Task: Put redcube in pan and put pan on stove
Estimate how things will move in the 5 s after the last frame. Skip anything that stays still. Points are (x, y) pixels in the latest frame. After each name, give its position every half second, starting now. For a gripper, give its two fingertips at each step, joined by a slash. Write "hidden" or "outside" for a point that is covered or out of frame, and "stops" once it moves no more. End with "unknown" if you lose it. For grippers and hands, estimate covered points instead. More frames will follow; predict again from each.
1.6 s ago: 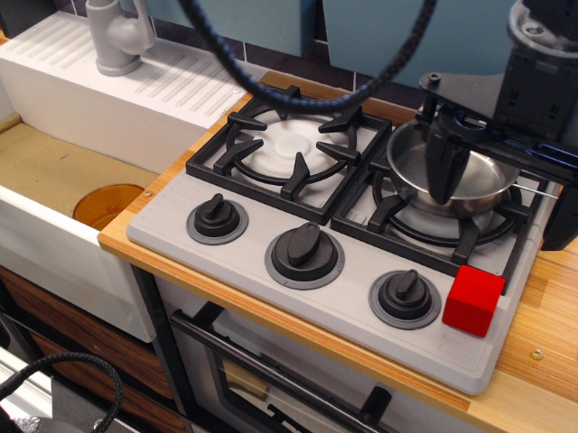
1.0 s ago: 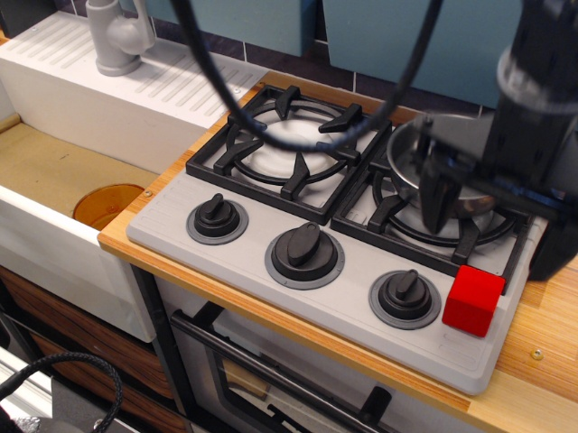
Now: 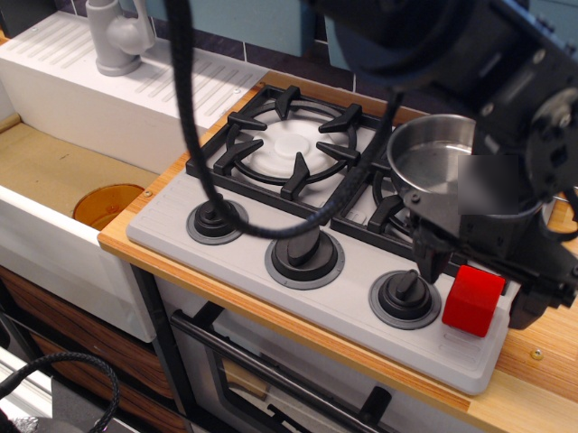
red cube: (473, 300) (473, 300) (471, 286) (466, 249) (469, 183) (479, 95) (470, 93) (461, 175) stops
black robot gripper: (428, 282)/(517, 327) (430, 295)/(514, 340) (429, 289)/(507, 331) (423, 254)/(494, 290) (428, 190)/(491, 222) (445, 103)/(499, 131) (437, 101)/(489, 124) (441, 105)/(515, 144) (446, 71)/(524, 117) (390, 14)/(458, 54) (361, 54)/(421, 89)

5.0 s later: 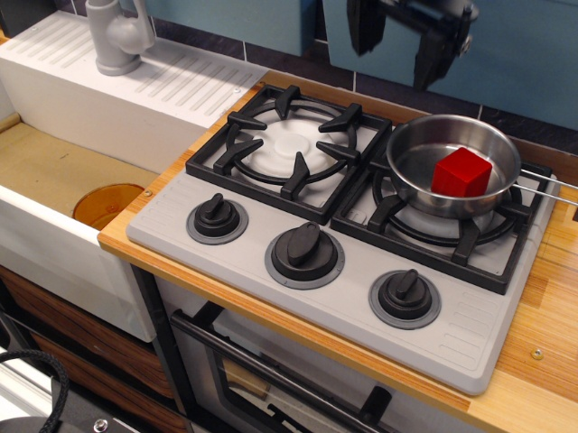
red cube: (461, 175) (469, 176) (476, 177) (484, 202) (501, 206) (531, 156) (475, 104) (405, 63) (361, 69) (322, 80) (309, 104)
silver pan with wire handle: (456, 166) (456, 167) (457, 167) (464, 189) (480, 189) (502, 135) (451, 86) (387, 50) (345, 56) (309, 66) (295, 92)
black robot gripper: (361, 54)/(421, 89) (370, 97)/(426, 131) (378, 139)/(431, 172) (390, 167)/(424, 188) (407, 155)/(423, 164) (428, 97)/(447, 106) (376, 50)/(394, 58) (315, 15)/(331, 24) (284, 25)/(299, 34) (258, 37)/(272, 47) (247, 61)/(262, 72)

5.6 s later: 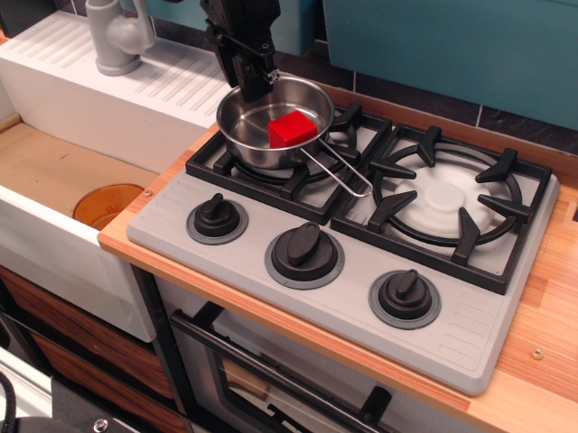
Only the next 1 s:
black robot gripper: (235, 89)/(250, 101) (233, 63)/(261, 86) (230, 37)/(272, 71)

